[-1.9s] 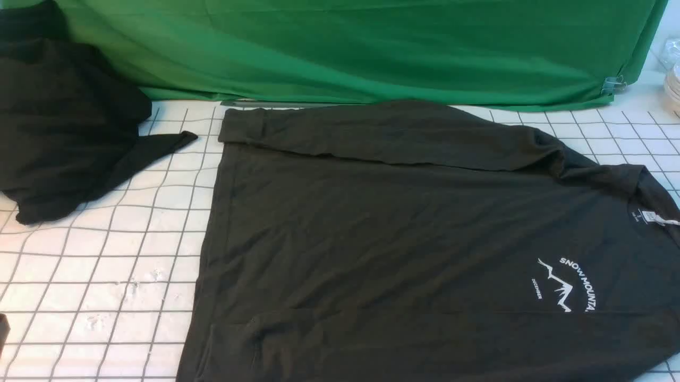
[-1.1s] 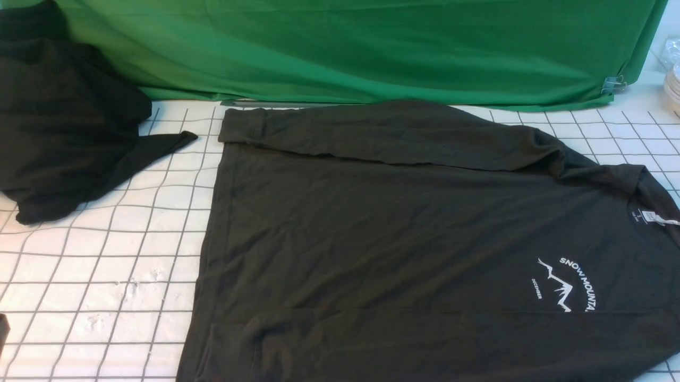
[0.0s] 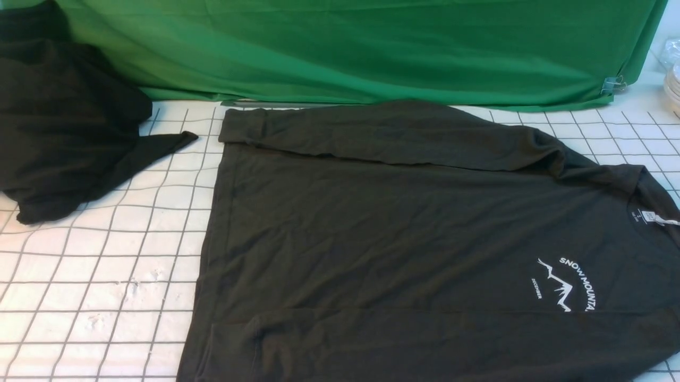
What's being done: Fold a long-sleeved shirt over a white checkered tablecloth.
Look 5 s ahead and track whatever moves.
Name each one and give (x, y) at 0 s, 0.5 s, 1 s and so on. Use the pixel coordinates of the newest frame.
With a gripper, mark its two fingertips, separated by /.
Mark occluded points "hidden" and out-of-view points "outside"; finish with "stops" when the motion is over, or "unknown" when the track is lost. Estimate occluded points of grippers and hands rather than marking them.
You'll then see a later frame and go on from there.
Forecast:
black long-sleeved shirt: (427, 255) (427, 255) (427, 255) (427, 255) (424, 250) (421, 246) stops
robot's left gripper: outside (148, 297)/(148, 297) (218, 343)/(221, 344) (210, 332)/(250, 344) (227, 309)/(229, 309) (256, 128)/(257, 128) (245, 168)/(257, 173) (195, 95)/(236, 95) (209, 128)/(242, 124) (233, 119)/(234, 119) (275, 54)/(276, 54)
robot's right gripper: outside outside outside outside (674, 247)/(677, 246) (671, 241)/(675, 240) (670, 242)/(676, 240) (669, 242)/(676, 240) (669, 248)/(677, 244) (669, 248)/(677, 244) outside

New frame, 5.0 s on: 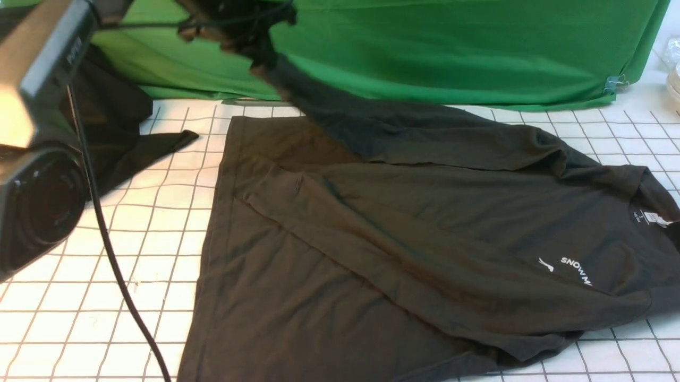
black long-sleeved shirt: (419, 244) (419, 249) (419, 251) (419, 251) (419, 251) (418, 254) (418, 257) (418, 257) (409, 257) (415, 233) (422, 221)
robot's left gripper: (275, 54)/(276, 54) (255, 137)/(257, 137) (225, 241)/(237, 242) (171, 376)/outside outside outside (159, 367)/(163, 367) (150, 374)/(154, 374) (110, 321)/(114, 321) (159, 133)/(162, 133) (205, 137)/(207, 136)
robot's right gripper: outside outside outside outside outside (601, 340)/(613, 327) (529, 377)/(560, 343) (543, 372)/(546, 369) (619, 354)/(621, 351) (551, 196)/(553, 195) (502, 178)/(506, 175)

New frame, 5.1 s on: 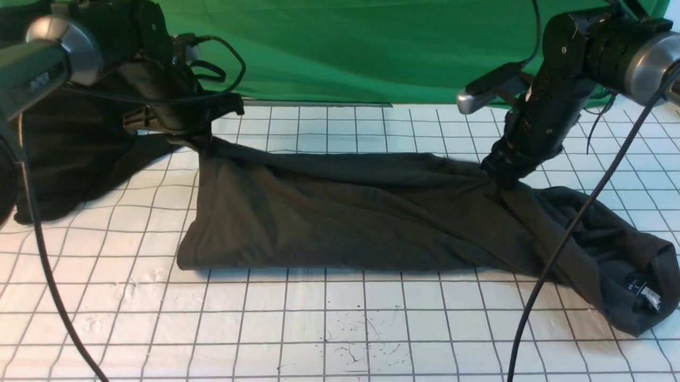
black long-sleeved shirt: (423, 223) (423, 223) (423, 223) (423, 215) (419, 210) (412, 211) (412, 211) (412, 212) (411, 214) (409, 215) (409, 235)
robot's left gripper: (207, 147)/(210, 146) (206, 157)/(208, 156) (205, 156)/(207, 155) (208, 145)/(210, 145) (209, 125)/(217, 125) (199, 123)/(219, 123) (199, 232)/(211, 233) (178, 261)/(222, 262) (196, 263)/(197, 264) (183, 263)/(185, 263) (160, 260)/(161, 261)
robot's right gripper: (503, 184)/(517, 176) (580, 231)/(620, 214) (579, 271)/(585, 268) (663, 196)/(664, 196) (628, 166)/(657, 155) outside outside outside (672, 270)/outside (670, 290)/(678, 290) outside

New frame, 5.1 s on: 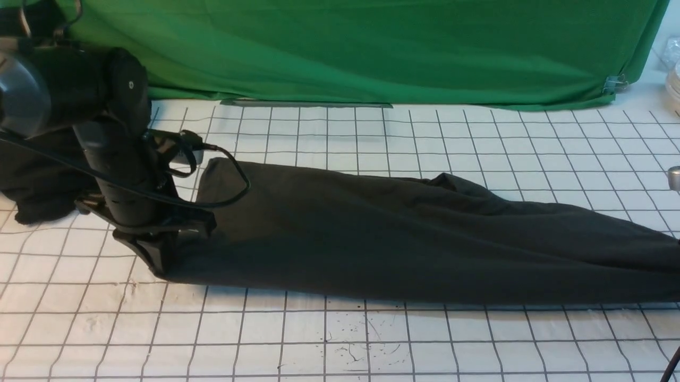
robot's left gripper: (162, 263)/(163, 263) (98, 227)/(145, 237) (163, 206)/(193, 207) (178, 207)/(187, 207) (178, 208)/(188, 208) (177, 204)/(187, 204) (264, 224)/(265, 224) (236, 269)/(237, 269) (232, 248)/(232, 248) (229, 248)/(229, 248) (226, 247)/(226, 247)
robot's right gripper: outside (657, 185)/outside (471, 202)/(497, 183) (479, 205)/(481, 203) (477, 176)/(478, 175) (506, 150)/(527, 137) (625, 232)/(626, 232) (667, 253)/(674, 253) (630, 242)/(668, 242) (645, 223)/(646, 223) (650, 208)/(679, 206)

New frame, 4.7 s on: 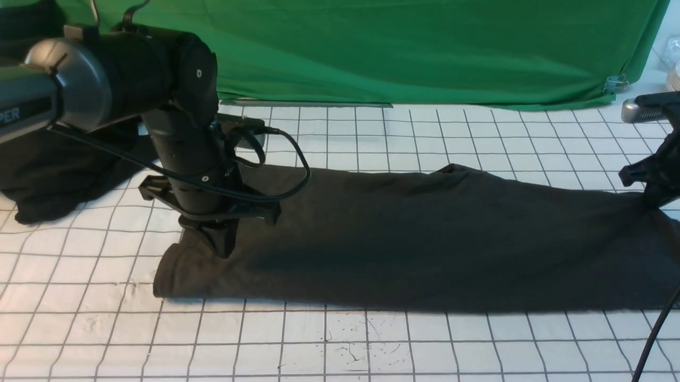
black long-sleeved shirt: (419, 240) (417, 240) (415, 241) (414, 241) (414, 241) (416, 239) (418, 237) (414, 238) (401, 244) stops
robot's left gripper: (227, 249)/(228, 249) (225, 214)/(226, 215) (225, 246)/(225, 246) (189, 300)/(189, 300) (183, 251)/(184, 251) (163, 238)/(163, 238) (169, 233)/(170, 233) (176, 234)/(176, 234) (180, 235)/(180, 235) (249, 161)/(249, 161) (304, 198)/(327, 194)
robot's right gripper: (650, 205)/(650, 205) (652, 182)/outside (679, 240)/outside (652, 262)/outside (644, 273)/(668, 278) outside (632, 137)/(636, 137) (377, 168)/(380, 167) (275, 220)/(314, 211) (470, 107)/(471, 107) (622, 169)/(622, 169)

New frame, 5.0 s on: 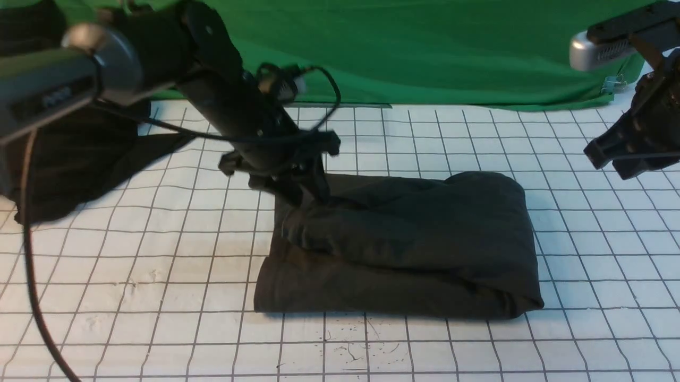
black long-sleeved shirt: (401, 246) (399, 246) (390, 255) (387, 259) (387, 259) (387, 259) (387, 259) (382, 257) stops
robot's left gripper: (304, 198)/(327, 194) (302, 272)/(305, 272) (270, 296)/(273, 296) (241, 260)/(277, 266) (321, 262)/(326, 262) (331, 268)/(339, 269) (318, 253)/(350, 260) (341, 246)/(343, 247) (315, 195)/(316, 196) (292, 180)/(323, 190) (337, 208)/(338, 208)
robot's right gripper: (622, 169)/(622, 169) (617, 166)/(617, 166) (611, 155)/(611, 155) (568, 163)/(568, 163) (465, 184)/(465, 184) (473, 195)/(473, 194) (473, 194)/(473, 193) (472, 193)/(473, 193) (471, 187)/(471, 187) (464, 197)/(464, 197) (450, 222)/(450, 222)

